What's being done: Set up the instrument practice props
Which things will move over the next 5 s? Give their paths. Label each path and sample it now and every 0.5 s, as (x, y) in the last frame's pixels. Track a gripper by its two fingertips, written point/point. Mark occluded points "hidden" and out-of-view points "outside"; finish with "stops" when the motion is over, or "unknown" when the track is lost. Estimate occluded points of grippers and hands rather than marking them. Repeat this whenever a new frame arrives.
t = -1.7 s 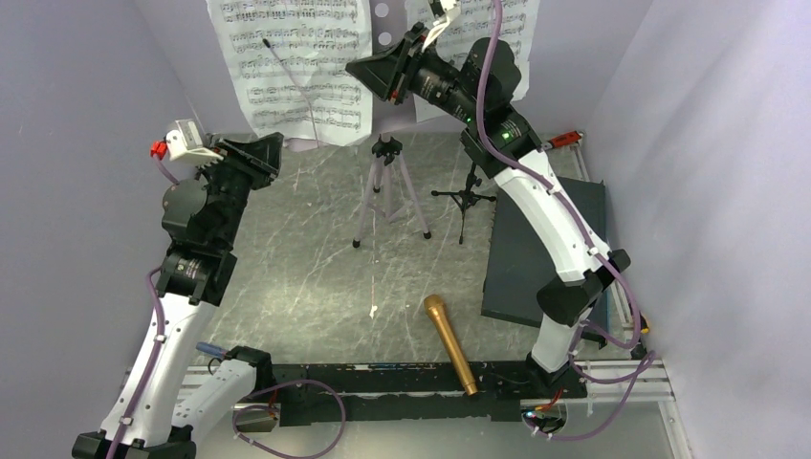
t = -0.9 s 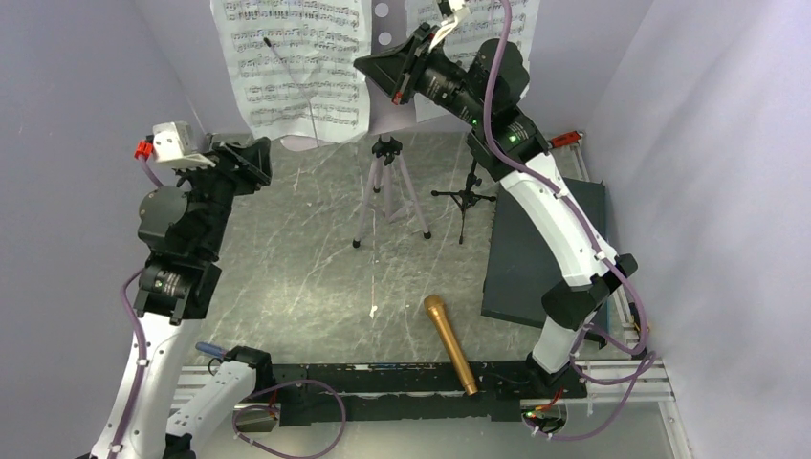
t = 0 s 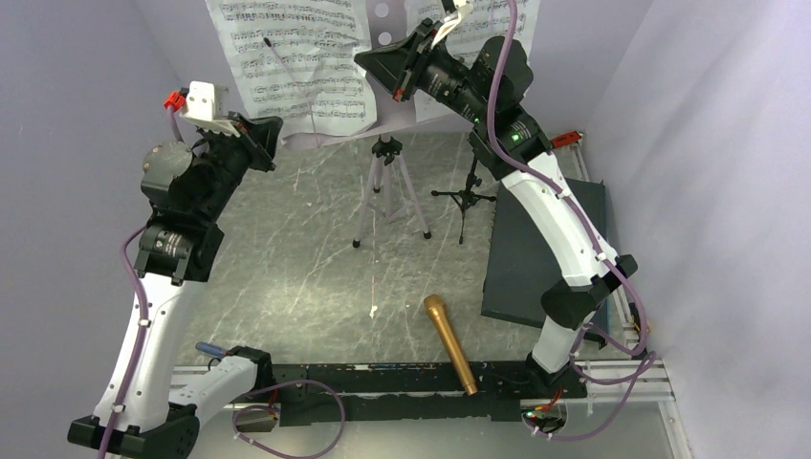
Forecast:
robot's left gripper: (280, 118)/(280, 118) (270, 124)/(287, 126) (254, 115)/(289, 118) (273, 115)/(284, 116) (275, 123)/(275, 123) (273, 127)/(273, 127) (260, 130)/(284, 131) (244, 148)/(285, 149) (257, 226)/(292, 221) (269, 247)/(302, 240) (272, 246)/(306, 242)
robot's right gripper: (357, 55)/(357, 55) (355, 54)/(355, 54) (355, 54)/(355, 54) (355, 54)/(355, 54) (353, 56)/(353, 56) (349, 57)/(350, 56) (347, 66)/(360, 57) (376, 96)/(400, 70) (418, 196)/(446, 175) (444, 229)/(473, 227) (467, 198)/(496, 199)

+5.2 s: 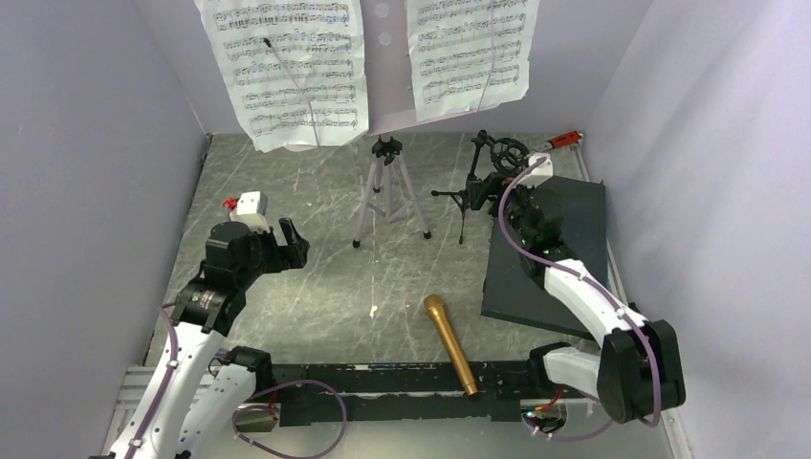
black tripod microphone stand: (483, 175) (474, 169) (474, 169) (474, 169) (473, 169) (475, 169) (485, 178) (487, 200) (485, 223) (477, 220) (450, 226)
robot's left gripper: (272, 246)/(307, 243) (272, 245)/(307, 243) (272, 245)/(307, 243) (274, 245)/(309, 244) (276, 246)/(310, 245) (277, 246)/(311, 245) (276, 246)/(310, 245) (276, 245)/(310, 245) (287, 244)/(319, 245) (345, 251)/(364, 265) (387, 257)/(402, 285)
robot's right gripper: (468, 183)/(498, 183) (458, 175)/(484, 173) (479, 169)/(512, 175) (510, 165)/(525, 178) (507, 147)/(507, 165) (504, 153)/(503, 162) (511, 157)/(513, 164) (510, 166)/(513, 172) (501, 178)/(501, 178) (489, 178)/(490, 178) (462, 182)/(462, 182)

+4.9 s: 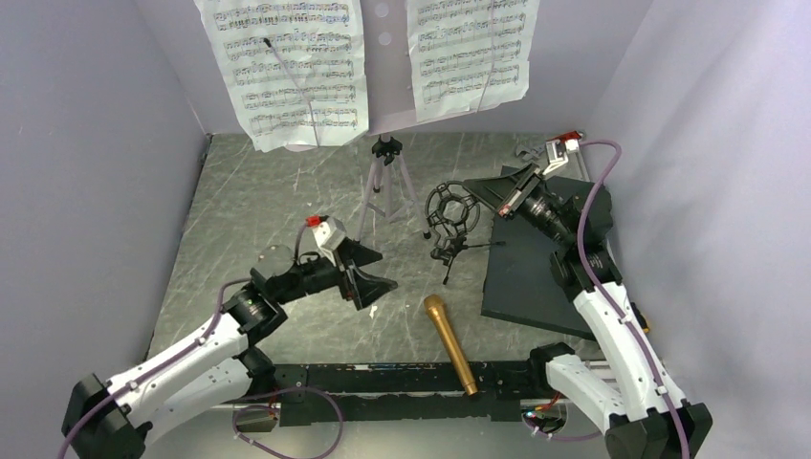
black tripod microphone stand: (452, 226) (436, 231) (430, 227) (402, 235) (379, 252) (372, 260) (370, 265) stops
gold microphone: (451, 342) (451, 342) (451, 342) (451, 342) (451, 342) (451, 342) (451, 342) (448, 336) (447, 315) (451, 288) (452, 267)
robot's left gripper: (382, 256)/(397, 282) (423, 254)/(442, 289) (423, 240)/(432, 250) (397, 237)/(404, 244) (374, 251)/(381, 256) (372, 254)/(379, 259) (367, 259)/(373, 265) (359, 258)/(380, 277) (352, 261)/(380, 290) (307, 269)/(337, 293) (287, 276)/(326, 285)
robot's right gripper: (465, 181)/(465, 182) (445, 185)/(445, 185) (440, 181)/(440, 181) (436, 182)/(445, 184) (439, 229)/(460, 228) (426, 312)/(447, 309) (432, 324)/(448, 318) (432, 315)/(445, 310) (432, 293)/(446, 290) (439, 265)/(452, 262) (440, 242)/(453, 239)

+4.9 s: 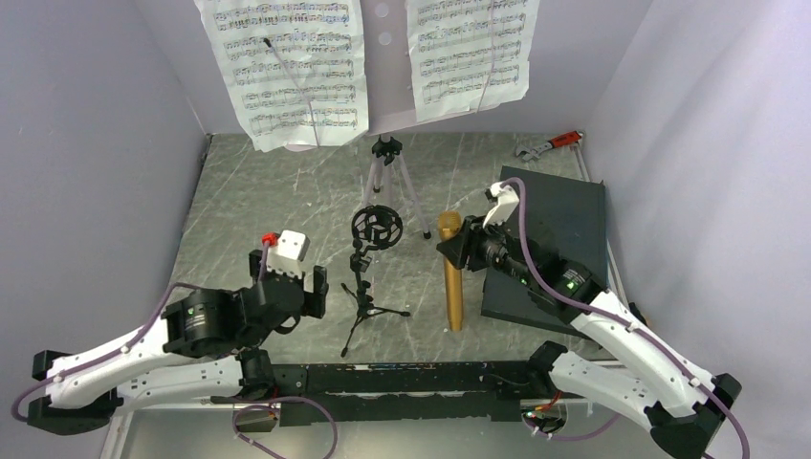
gold microphone: (452, 269) (449, 256) (448, 217) (427, 168) (401, 153) (394, 160) (388, 171) (385, 187) (379, 207) (377, 232) (377, 231)
robot's left gripper: (287, 274)/(326, 284) (286, 285)/(323, 283) (281, 258)/(307, 244) (256, 217)/(283, 206) (242, 215)/(275, 209) (245, 218)/(278, 211) stops
robot's right gripper: (440, 244)/(453, 241) (436, 234)/(449, 230) (438, 201)/(451, 196) (420, 147)/(432, 137) (387, 138)/(396, 124) (382, 141)/(390, 127) (378, 155)/(386, 143) (374, 176)/(381, 164) (367, 202)/(373, 189) (360, 215)/(376, 182) (380, 190)/(402, 169)

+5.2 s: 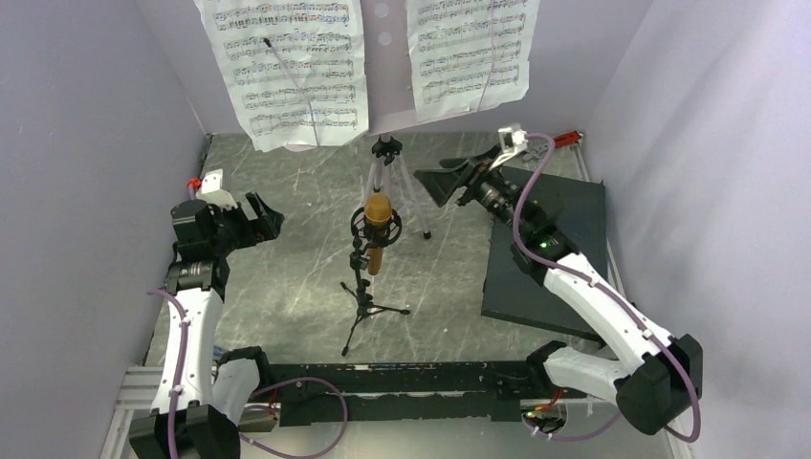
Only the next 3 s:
robot's left gripper: (250, 223)/(281, 216) (250, 223)/(281, 216) (249, 248)/(277, 233) (234, 256)/(264, 241) (245, 240)/(276, 234) (249, 226)/(281, 223) (256, 226)/(287, 225)
robot's right gripper: (416, 171)/(440, 160) (485, 210)/(512, 219) (522, 213)/(556, 228) (531, 240)/(565, 255) (532, 233)/(566, 246) (522, 218)/(557, 228) (522, 220)/(557, 229)

